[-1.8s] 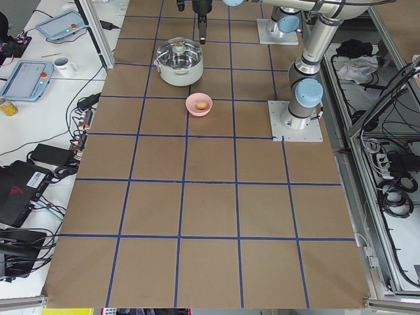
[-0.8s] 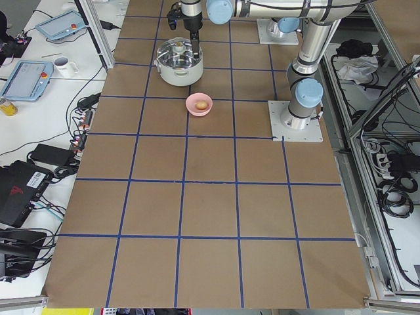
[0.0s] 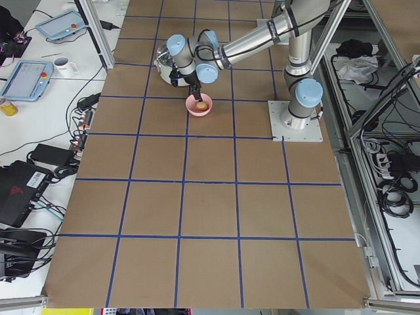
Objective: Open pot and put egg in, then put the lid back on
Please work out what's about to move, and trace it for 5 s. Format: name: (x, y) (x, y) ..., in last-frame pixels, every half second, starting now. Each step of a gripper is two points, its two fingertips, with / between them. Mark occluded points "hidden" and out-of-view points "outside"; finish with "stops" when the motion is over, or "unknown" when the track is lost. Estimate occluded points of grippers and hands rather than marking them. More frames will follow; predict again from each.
brown egg: (201, 105) (202, 105) (202, 105) (202, 104) (202, 105) (200, 101) (197, 95) (195, 86) (193, 73) (188, 63) (180, 56)
glass pot lid: (179, 52) (179, 52) (179, 52) (179, 52) (179, 52) (179, 52) (179, 52) (179, 42) (177, 21) (177, 10) hidden
left gripper: outside outside outside (174, 49)/(175, 43) (177, 51)/(178, 45) (178, 51)/(179, 45) (179, 49)/(180, 45) (179, 38)/(179, 34) (177, 17)/(178, 13) (177, 7)/(177, 3) outside
right gripper: (200, 103)/(199, 98) (200, 106)/(199, 100) (199, 108)/(199, 102) (199, 110)/(199, 104) (199, 110)/(199, 105) (197, 105)/(197, 100) (194, 99)/(194, 94) (192, 90)/(192, 85) (190, 77)/(190, 72) (186, 67)/(186, 62) (178, 59)/(179, 54)

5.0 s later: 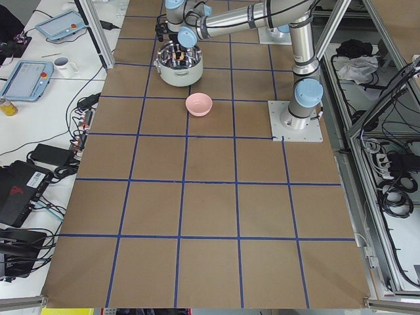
glass pot lid: hidden (189, 1) (189, 1) hidden hidden hidden (182, 5) (181, 16) (181, 32) (181, 45) (181, 50)
left gripper: outside outside outside outside outside outside outside (182, 13)/(182, 9) (181, 29)/(182, 25) (181, 42)/(182, 38) (182, 47)/(182, 43)
right gripper: (178, 59)/(179, 54) (179, 64)/(180, 59) (180, 65)/(181, 60) (182, 62)/(182, 57) (184, 60)/(184, 54) (189, 52)/(189, 46) (195, 43)/(195, 38) (193, 47)/(193, 41) (192, 50)/(192, 44) stops

